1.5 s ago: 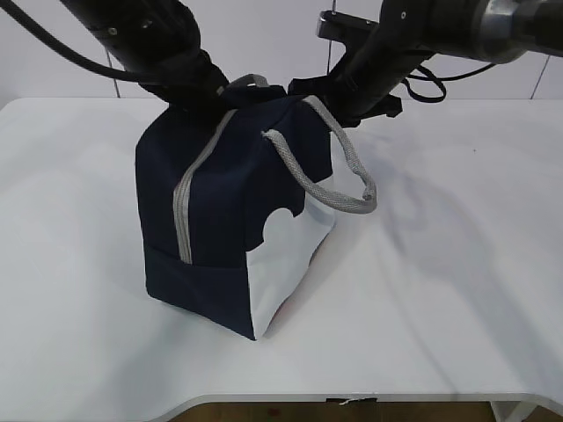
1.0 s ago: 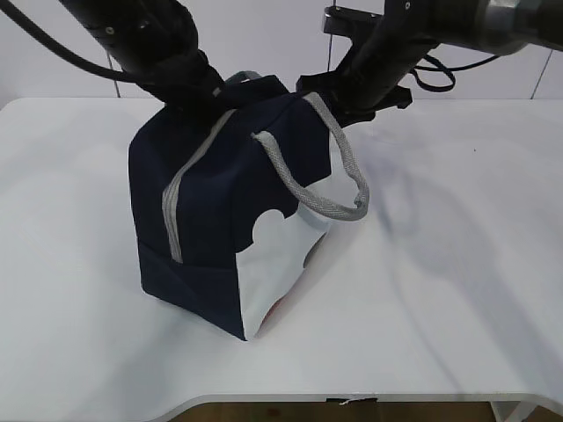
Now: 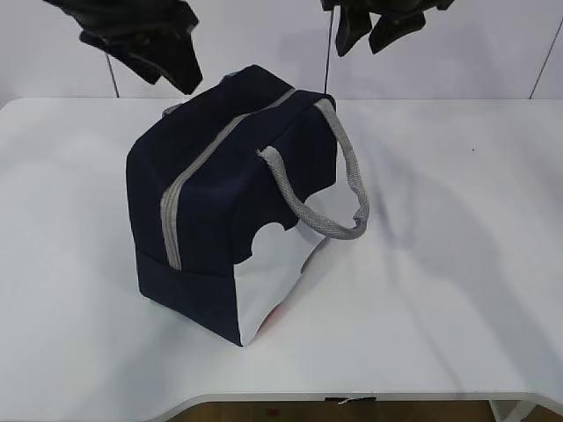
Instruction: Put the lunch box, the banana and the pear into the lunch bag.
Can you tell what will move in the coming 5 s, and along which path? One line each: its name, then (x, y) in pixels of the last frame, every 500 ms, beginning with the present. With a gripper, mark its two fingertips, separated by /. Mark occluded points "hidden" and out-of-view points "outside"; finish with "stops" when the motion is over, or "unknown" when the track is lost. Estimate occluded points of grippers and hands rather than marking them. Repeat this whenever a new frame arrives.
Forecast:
robot's left gripper: (168, 78)/(200, 88) (131, 30)/(165, 33) (36, 9)/(70, 14) outside outside stops
robot's right gripper: (340, 49)/(370, 47) (374, 22)/(410, 22) (478, 74)/(520, 70) outside outside stops

